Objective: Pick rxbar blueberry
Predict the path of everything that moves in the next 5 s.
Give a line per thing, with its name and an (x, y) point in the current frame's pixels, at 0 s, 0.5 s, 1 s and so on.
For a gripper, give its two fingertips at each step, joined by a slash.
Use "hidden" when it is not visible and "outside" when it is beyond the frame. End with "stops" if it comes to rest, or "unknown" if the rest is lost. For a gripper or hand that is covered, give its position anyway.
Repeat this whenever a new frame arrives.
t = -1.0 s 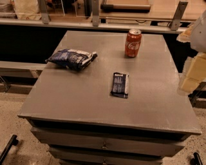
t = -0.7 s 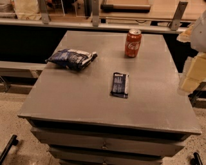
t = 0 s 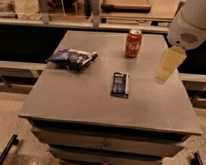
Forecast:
robot gripper: (159, 82)/(172, 37) (146, 76)/(161, 35) (143, 75)/(160, 34) (130, 77)/(156, 43) (118, 80)/(152, 51) (109, 79)/(149, 57) (107, 70)/(148, 60) (103, 66)/(149, 61) (102, 64)/(148, 61) (107, 68)/(154, 66) (108, 69)/(155, 68)

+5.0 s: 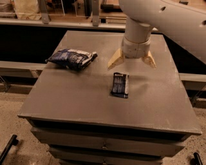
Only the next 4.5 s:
dark blue RXBAR snack bar: (120, 85) (120, 85) (120, 85) (120, 85) (120, 85) (120, 85) (120, 85) (119, 85) (119, 84) (125, 76)
robot gripper: (108, 69)/(155, 68) (109, 78)/(157, 77) (109, 81)/(158, 80) (104, 83)/(153, 81) (95, 86)/(143, 82) (98, 87)/(140, 83) (103, 87)/(135, 84) (109, 87)/(129, 85) (110, 87)/(127, 86) (116, 78)/(133, 77)

